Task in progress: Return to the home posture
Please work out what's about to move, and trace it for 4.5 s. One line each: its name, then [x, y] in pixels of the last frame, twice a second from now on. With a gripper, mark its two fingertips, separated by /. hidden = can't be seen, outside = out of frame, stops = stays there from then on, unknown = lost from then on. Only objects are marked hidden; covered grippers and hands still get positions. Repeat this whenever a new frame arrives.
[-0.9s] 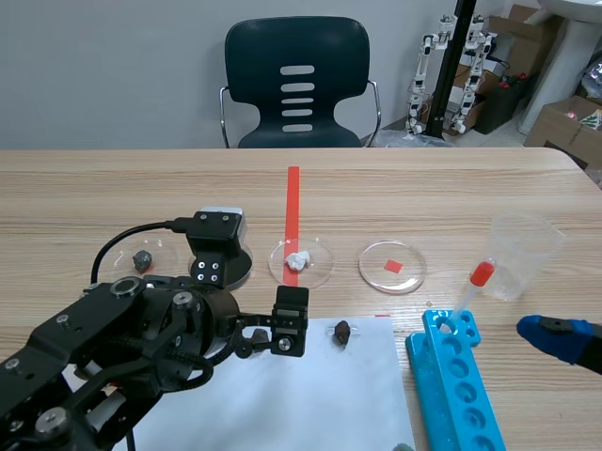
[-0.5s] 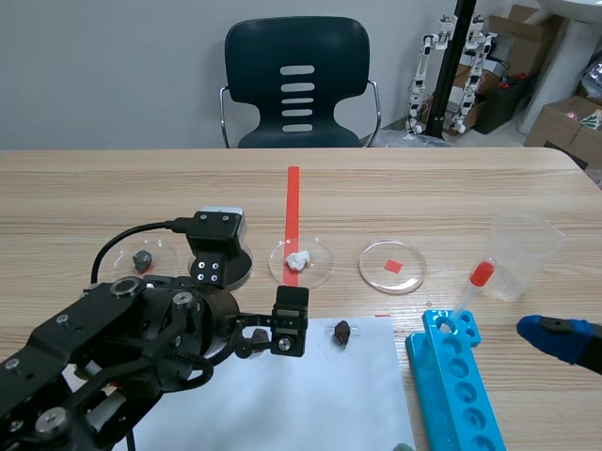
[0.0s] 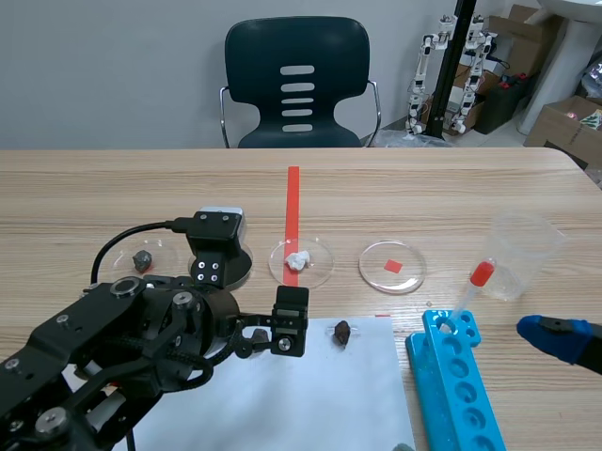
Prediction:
robot's left gripper: [209, 306]/[285, 309] [201, 285]/[280, 300] [117, 297]/[210, 335] [49, 284]/[152, 345] [58, 267]/[162, 346] stops

